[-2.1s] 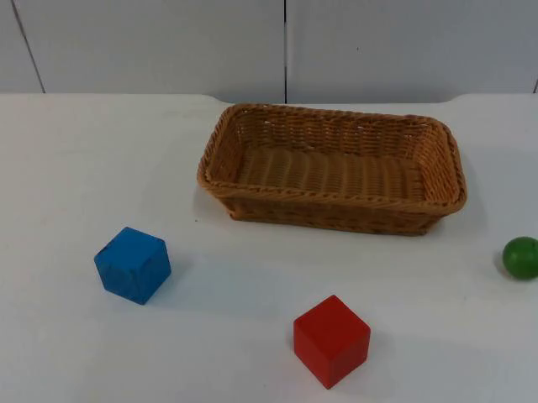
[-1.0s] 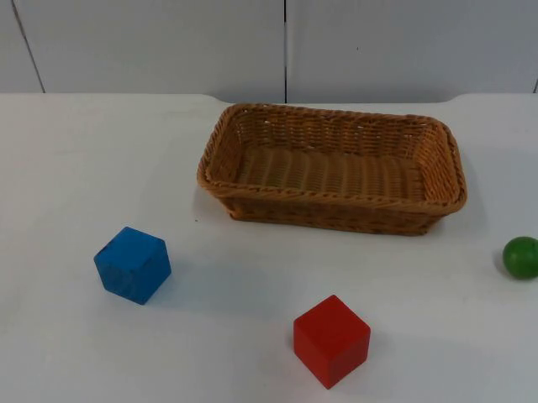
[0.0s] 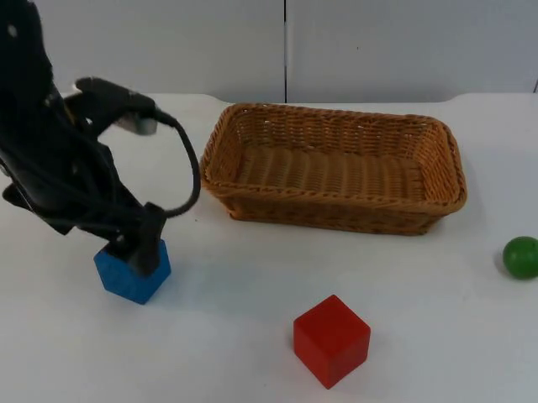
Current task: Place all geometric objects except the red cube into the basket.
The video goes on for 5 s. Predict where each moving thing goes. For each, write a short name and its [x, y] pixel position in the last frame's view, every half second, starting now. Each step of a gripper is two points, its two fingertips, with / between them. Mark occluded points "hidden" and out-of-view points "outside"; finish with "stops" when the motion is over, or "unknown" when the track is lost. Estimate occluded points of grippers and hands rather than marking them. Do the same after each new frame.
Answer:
blue cube: [133, 265] [133, 265] [129, 255] [118, 192] [142, 100] [209, 81] [253, 124] [272, 161] stops
robot's left gripper: [80, 235]/[141, 267] [101, 258]/[157, 290] [116, 266]/[147, 283] [103, 175]/[142, 187] [104, 112]/[145, 122] [216, 67]/[251, 78] [251, 122]/[281, 133] [262, 165]/[290, 176] [264, 123]/[323, 132] [215, 15]/[283, 20] [35, 61]/[120, 62]

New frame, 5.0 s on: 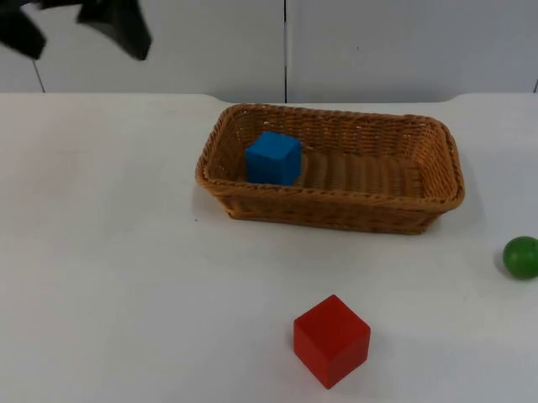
green ball: [523, 258] [523, 258] [523, 258] [523, 258] [523, 258] [523, 258] [523, 258] [523, 258] [525, 258] hidden [475, 125]
robot's left gripper: [35, 61]/[120, 62] outside/[50, 145] outside outside outside outside outside outside outside outside outside
robot's right gripper: outside outside outside outside outside outside [531, 266]/outside [489, 264]/outside [512, 263]/outside outside [469, 131]/[502, 119]

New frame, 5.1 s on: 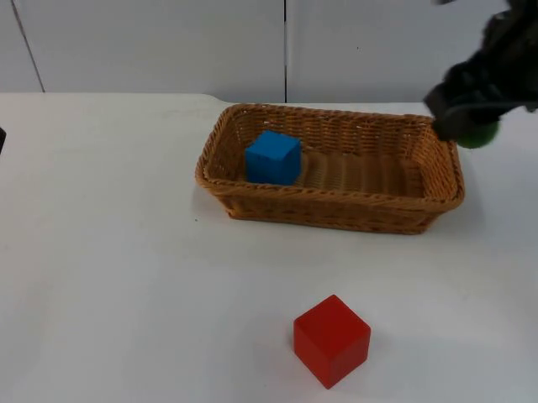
green ball: [475, 125] [409, 161] [390, 176] stops
robot's right gripper: [450, 131]/[481, 119] [375, 163]/[401, 153] [364, 156]/[408, 142] outside outside outside outside outside outside outside outside

